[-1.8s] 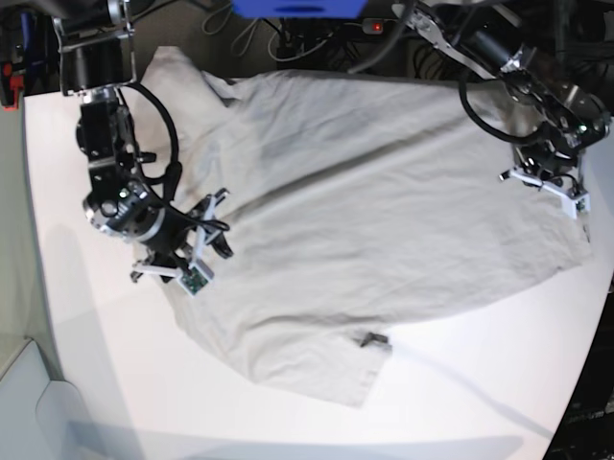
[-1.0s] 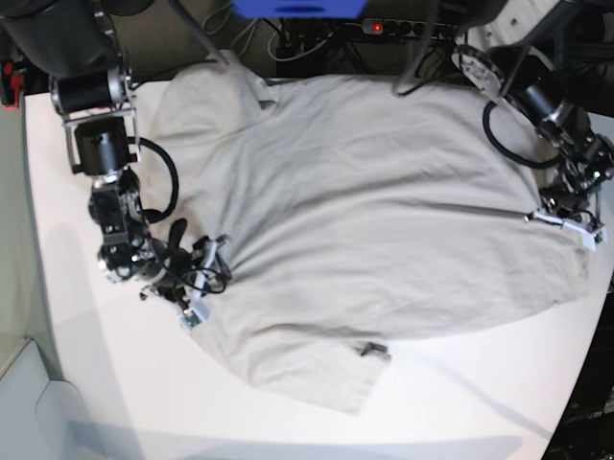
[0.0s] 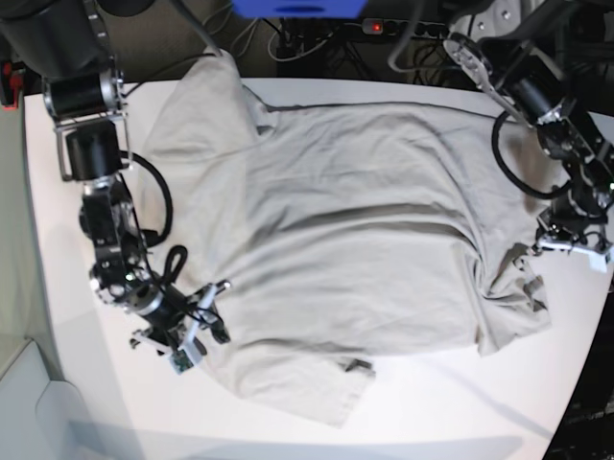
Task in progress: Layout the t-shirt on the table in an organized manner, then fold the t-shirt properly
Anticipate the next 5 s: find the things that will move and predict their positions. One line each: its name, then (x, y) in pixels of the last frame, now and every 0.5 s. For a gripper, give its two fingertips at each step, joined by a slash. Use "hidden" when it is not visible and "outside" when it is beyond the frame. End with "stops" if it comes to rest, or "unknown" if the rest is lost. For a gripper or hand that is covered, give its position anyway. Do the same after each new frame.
light grey t-shirt: (336, 230) (336, 230) (330, 233) (304, 244) (289, 240) (280, 238) (300, 232) (315, 228) (318, 228) (316, 229) (313, 234)
robot's left gripper: (542, 247)/(542, 247) (538, 178)/(538, 178) (572, 153)/(572, 153) (571, 160)/(571, 161) (579, 183)/(578, 183) (511, 212)/(511, 212) (529, 188)/(529, 188) (548, 168)/(548, 168) (548, 145)/(548, 145) (561, 168)/(561, 168) (570, 185)/(570, 186)
robot's right gripper: (222, 337)/(202, 348) (236, 366)/(233, 367) (206, 316)/(203, 316) (148, 306)/(146, 306) (156, 295)/(153, 295) (158, 290)/(155, 291) (147, 291)/(144, 291) (169, 287)/(166, 287) (177, 324)/(174, 324) (163, 299)/(160, 299) (169, 243)/(166, 244)

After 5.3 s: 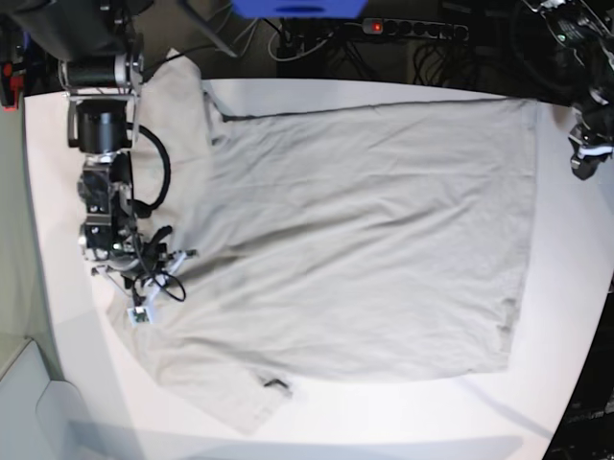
robot's left gripper: (581, 178)/(581, 178) (574, 178)/(574, 178) (525, 177)/(525, 177) (541, 206)/(541, 206) (578, 226)/(578, 226) (594, 159)/(593, 159) (601, 125)/(580, 136) (567, 146)/(547, 156) (567, 142)/(547, 153) (563, 132)/(542, 141) (545, 140)/(538, 142)
robot's right gripper: (167, 274)/(164, 274) (156, 273)/(153, 274) (157, 260)/(154, 260) (136, 248)/(133, 249) (133, 239)/(130, 240) (132, 196)/(108, 206) (118, 149)/(84, 160) (102, 136)/(68, 144) (102, 130)/(68, 138) stops

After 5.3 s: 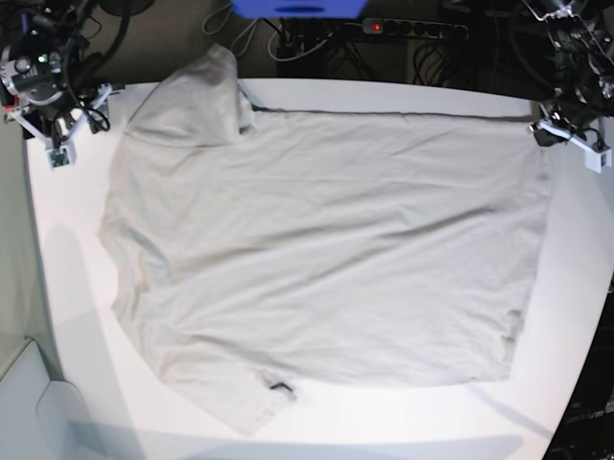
light grey t-shirt: (316, 244) (316, 244) (317, 244) (317, 244) (317, 244) (317, 244) (318, 244) (318, 244) (318, 247) (318, 261) (319, 270)
robot's left gripper: (541, 140)/(540, 141) (548, 149)/(547, 149) (548, 155)/(547, 156) (547, 154)/(546, 154) (548, 155)/(547, 155) (548, 154)/(547, 154) (548, 154)/(547, 155) (556, 169)/(556, 170) (558, 186)/(557, 187) (566, 185)/(565, 186) (569, 200)/(568, 201)
robot's right gripper: (99, 128)/(66, 135) (133, 98)/(100, 102) (139, 100)/(105, 104) (181, 102)/(147, 108) (194, 85)/(161, 91) (204, 98)/(173, 102) (202, 98)/(201, 99) (178, 99)/(176, 99) (164, 124)/(162, 125) (139, 170)/(137, 170) (147, 190)/(145, 190)

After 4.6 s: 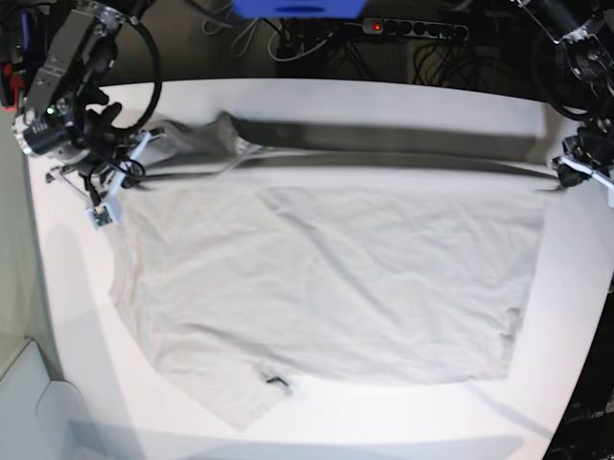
light grey t-shirt: (319, 264) (319, 272) (319, 281) stops
robot's left gripper: (566, 182)/(565, 183) (570, 205)/(569, 205) (556, 242)/(555, 242) (558, 242)/(557, 242) (560, 253)/(559, 253) (560, 253)/(559, 253) (565, 234)/(537, 245) (574, 212)/(534, 226) (578, 209)/(535, 220) (571, 206)/(529, 212) (552, 218)/(507, 217)
robot's right gripper: (136, 179)/(134, 180) (149, 198)/(147, 199) (161, 216)/(159, 217) (160, 231)/(158, 232) (159, 249)/(157, 249) (159, 249)/(157, 250) (175, 240)/(138, 255) (161, 206)/(118, 225) (159, 198)/(116, 214) (158, 198)/(115, 214) (153, 199)/(110, 214)

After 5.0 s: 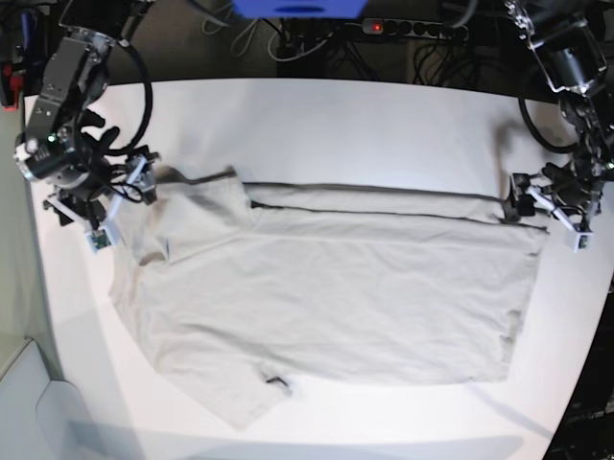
robot's left gripper: (552, 218)/(507, 217) (554, 216)/(517, 216) (555, 217)/(521, 217) (560, 220)/(526, 218) (561, 229)/(527, 227) (553, 228)/(536, 227) (548, 223)/(533, 223) (543, 223)/(537, 223) (544, 227)/(542, 226) (553, 227)/(551, 227) (553, 227)/(551, 227)
robot's right gripper: (153, 199)/(110, 214) (148, 201)/(105, 216) (148, 201)/(105, 216) (145, 199)/(102, 214) (145, 199)/(102, 214) (145, 199)/(102, 214) (145, 199)/(102, 214) (145, 199)/(102, 214) (148, 186)/(105, 202) (153, 188)/(112, 201) (156, 187)/(116, 198)

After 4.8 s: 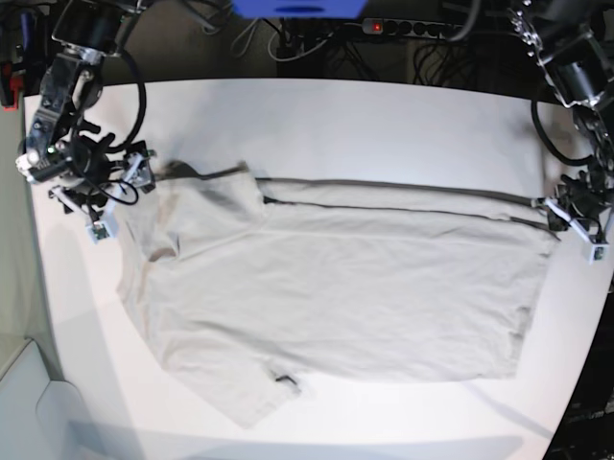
light grey t-shirt: (326, 283) (326, 283) (326, 283) (326, 283) (326, 282) (328, 291) (328, 291) (328, 266) (329, 237) (331, 221) (331, 217)
robot's left gripper: (553, 227)/(551, 227) (553, 227)/(551, 227) (553, 227)/(551, 227) (553, 227)/(551, 227) (555, 222)/(553, 222) (581, 243)/(580, 243) (583, 255)/(581, 255) (568, 208)/(567, 208) (571, 168)/(570, 168) (572, 141)/(570, 141) (566, 133)/(565, 133)
robot's right gripper: (151, 188)/(111, 200) (156, 187)/(116, 199) (146, 193)/(106, 201) (130, 194)/(123, 196) (118, 198)/(116, 198) (98, 237)/(96, 237) (104, 236)/(102, 236) (111, 183)/(110, 184) (114, 143)/(112, 144) (116, 120)/(115, 121) (117, 115)/(115, 116)

